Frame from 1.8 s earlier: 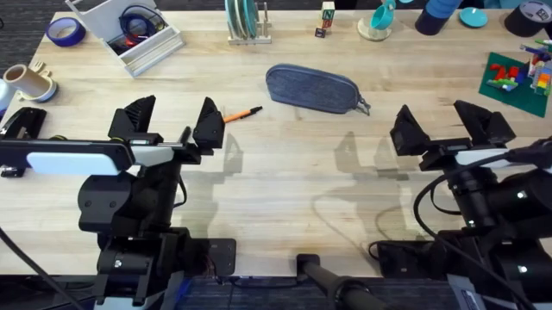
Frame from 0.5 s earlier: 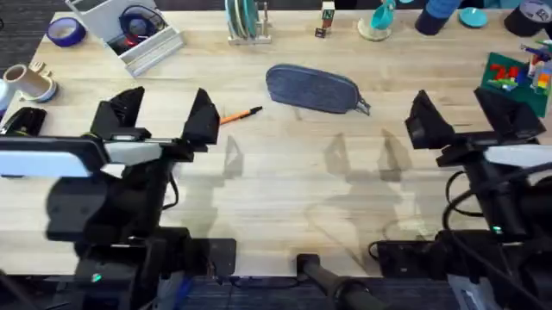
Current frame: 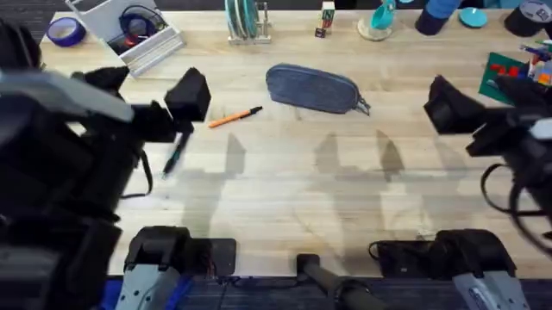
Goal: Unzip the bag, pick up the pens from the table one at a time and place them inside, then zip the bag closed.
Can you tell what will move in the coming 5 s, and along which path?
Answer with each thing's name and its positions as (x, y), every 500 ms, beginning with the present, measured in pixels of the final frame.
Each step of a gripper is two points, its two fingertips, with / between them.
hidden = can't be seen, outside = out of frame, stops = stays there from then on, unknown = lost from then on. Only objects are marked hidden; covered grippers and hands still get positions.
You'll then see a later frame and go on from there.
robot's left gripper: (128, 68)/(187, 68) (129, 57)/(188, 57) (141, 53)/(196, 53) (153, 58)/(205, 58) (158, 43)/(210, 50) (185, 26)/(228, 47) (211, 3)/(240, 30) (246, 28)/(256, 57) (273, 42)/(277, 70) (282, 59)/(286, 84) (284, 71)/(284, 71)
robot's right gripper: (443, 77)/(499, 78) (434, 63)/(488, 67) (418, 64)/(468, 69) (418, 63)/(468, 68) (418, 63)/(468, 68) (418, 63)/(468, 68) (418, 63)/(468, 68) (418, 63)/(468, 68) (418, 63)/(468, 68) (418, 67)/(467, 71) (417, 71)/(467, 75)

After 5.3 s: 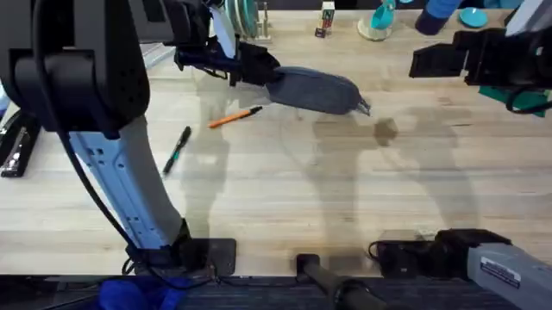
robot's right gripper: (417, 71)/(467, 75) (416, 77)/(467, 75) (391, 98)/(428, 80) (377, 118)/(402, 97) (377, 112)/(402, 89) (378, 99)/(402, 78) (366, 108)/(383, 88) (360, 109)/(375, 90) (355, 112)/(369, 95) (354, 111)/(366, 95) (356, 109)/(365, 97)

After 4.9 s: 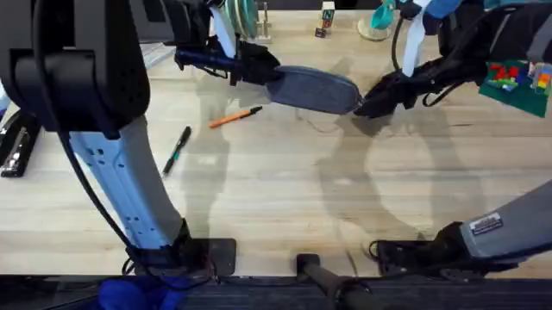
robot's right gripper: (355, 110)/(365, 96) (358, 106)/(363, 99) (359, 105)/(362, 101) (360, 103)/(360, 103) (360, 102)/(360, 102) (360, 102)/(361, 102) (365, 92)/(365, 92) (361, 82)/(361, 82) (336, 70)/(336, 70) (320, 66)/(320, 66) (297, 64)/(297, 64)

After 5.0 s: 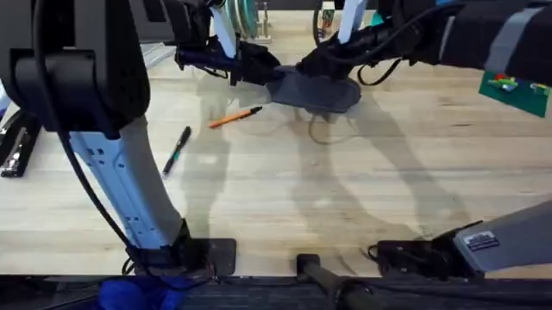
robot's left gripper: (284, 70)/(284, 70) (284, 71)/(284, 71) (284, 71)/(284, 71) (284, 71)/(284, 71) (284, 71)/(284, 71) (284, 71)/(284, 71) (280, 61)/(284, 87) (261, 56)/(268, 80) (237, 45)/(249, 63) (212, 25)/(234, 36) outside/(230, 10)
robot's right gripper: (297, 64)/(297, 64) (289, 65)/(289, 65) (286, 65)/(286, 65) (285, 66)/(286, 65) (270, 76)/(292, 58) (270, 76)/(292, 57) (270, 76)/(291, 57) (277, 71)/(299, 54) (296, 56)/(322, 40) (308, 41)/(336, 25) (312, 37)/(340, 21)

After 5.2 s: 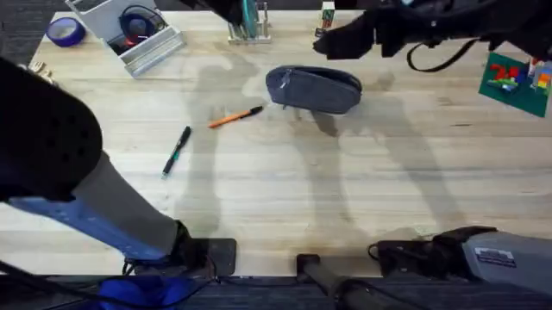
robot's left gripper: (208, 5)/(239, 19) (212, 52)/(249, 66) (209, 99)/(251, 116) stops
robot's right gripper: (317, 42)/(346, 27) (332, 64)/(359, 50) (351, 68)/(351, 68) (358, 79)/(358, 79) (353, 80)/(353, 80) (345, 86)/(345, 86) (340, 91)/(340, 91) (335, 106)/(344, 75) (335, 106)/(345, 75) (336, 98)/(350, 68) (342, 91)/(362, 60)

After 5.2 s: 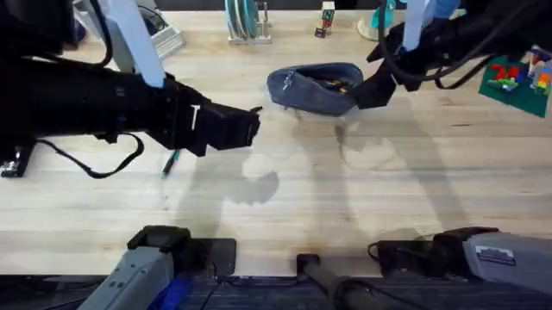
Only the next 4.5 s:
robot's left gripper: (211, 101)/(253, 119) (210, 100)/(252, 118) (203, 100)/(247, 118) (192, 100)/(238, 117) (203, 91)/(241, 110) (217, 95)/(242, 119) (220, 99)/(237, 123) (223, 103)/(239, 126) (235, 114)/(235, 114) (236, 114)/(236, 114)
robot's right gripper: (345, 91)/(367, 59) (366, 86)/(399, 53) (378, 125)/(413, 86) (382, 149)/(418, 110) (380, 141)/(420, 110) stops

